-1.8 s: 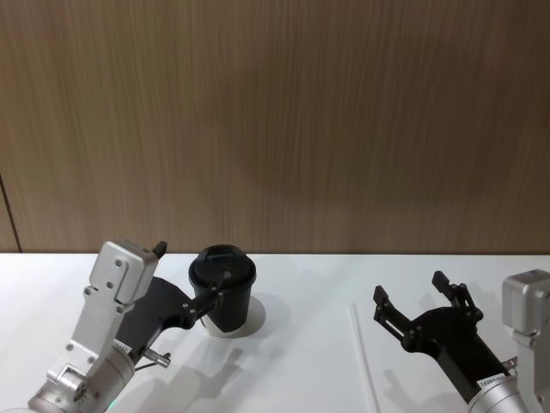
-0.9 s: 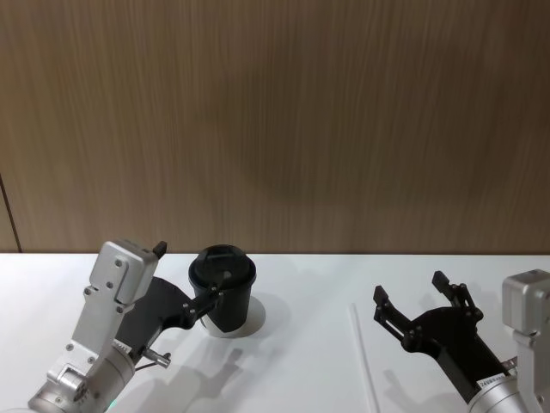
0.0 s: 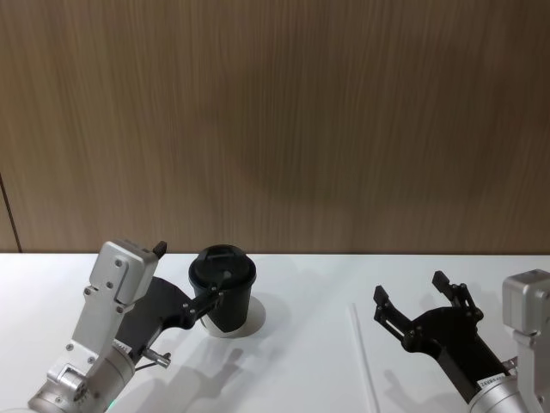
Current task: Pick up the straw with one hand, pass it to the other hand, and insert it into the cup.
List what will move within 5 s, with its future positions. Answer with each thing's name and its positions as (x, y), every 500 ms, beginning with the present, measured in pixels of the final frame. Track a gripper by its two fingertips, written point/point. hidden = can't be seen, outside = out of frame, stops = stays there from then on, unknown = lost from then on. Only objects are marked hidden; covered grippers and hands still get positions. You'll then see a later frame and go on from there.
robot's right gripper: (381, 290)/(438, 274) (393, 300)/(449, 280) (403, 319)/(458, 298) (386, 341)/(439, 321) (364, 362)/(414, 335) (345, 378)/(393, 345) (342, 380)/(390, 350) (340, 390)/(387, 358) (340, 401)/(387, 370) (338, 408)/(386, 381) outside/(382, 389)

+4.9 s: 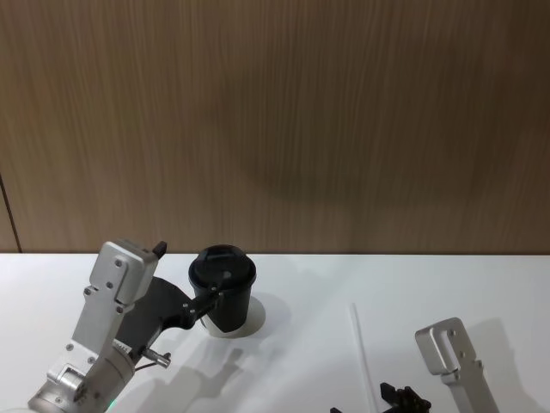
white straw: (363, 361) (344, 363) (324, 364) (321, 365) (344, 337) (361, 287) (330, 264) (299, 241) (271, 223) (256, 224) (251, 224)
robot's right gripper: outside/(383, 388) (342, 410)/(373, 395) (354, 407)/(363, 403) (359, 406)/(361, 405) (381, 380)/(382, 379) (403, 338)/(405, 337) (402, 302)/(404, 301) (378, 281)/(380, 279) (355, 274)/(356, 272) (349, 274)/(350, 271) (347, 274)/(348, 271)

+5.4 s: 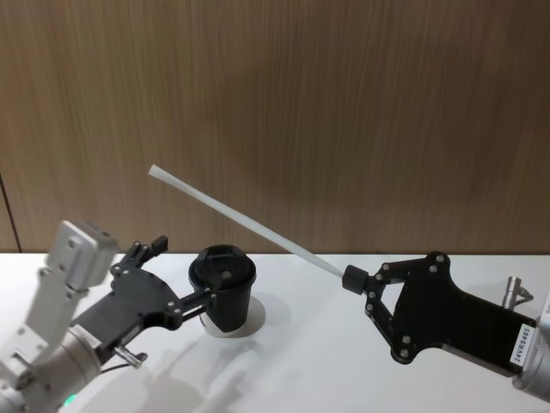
robot's left gripper: (166, 239)/(218, 275) (157, 233)/(206, 271) (159, 240)/(203, 278) (174, 244)/(210, 281) (195, 227)/(223, 262) (207, 208)/(234, 237) (223, 195)/(254, 218) (238, 188)/(264, 206) (247, 192)/(257, 199) (248, 196)/(253, 199) (249, 197)/(250, 198)

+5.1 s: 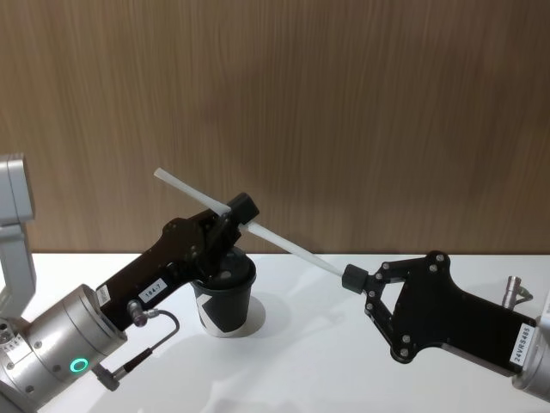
white straw: (253, 226) (251, 227) (248, 224) (238, 217) (223, 207) (192, 192) (175, 194) (177, 198) (180, 202) (185, 200) (191, 201)
robot's left gripper: (249, 198)/(250, 199) (248, 197)/(249, 198) (248, 196)/(249, 197) (243, 190)/(244, 191) (228, 180)/(230, 181) (196, 167)/(199, 167) (178, 170)/(181, 170) (181, 179)/(183, 180) (184, 180)/(187, 181) (192, 176)/(194, 177) (194, 179)/(196, 179)
robot's right gripper: (346, 274)/(347, 271) (337, 283)/(348, 258) (326, 302)/(354, 240) (324, 312)/(360, 231) stops

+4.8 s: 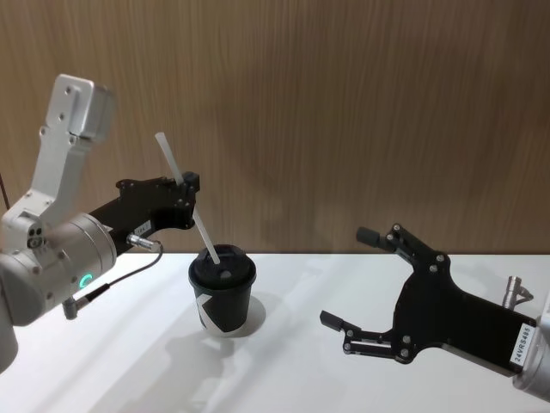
white straw: (188, 199) (195, 204) (199, 211) (206, 229) (225, 279) stops
robot's left gripper: (192, 177)/(195, 178) (200, 183)/(202, 184) (202, 187)/(204, 188) (205, 194)/(207, 195) (203, 194)/(221, 200) (193, 192)/(235, 205) (188, 185)/(238, 204) (189, 178)/(239, 198) (198, 167)/(249, 189) (208, 159)/(260, 185) (212, 158)/(265, 184)
robot's right gripper: (324, 312)/(360, 232) (324, 312)/(360, 232) (324, 312)/(360, 231) (324, 312)/(360, 231) (324, 312)/(360, 232) (324, 312)/(360, 231) (316, 281)/(356, 203) (311, 216)/(360, 153) (315, 169)/(369, 131) (308, 150)/(363, 129) (302, 146)/(356, 128)

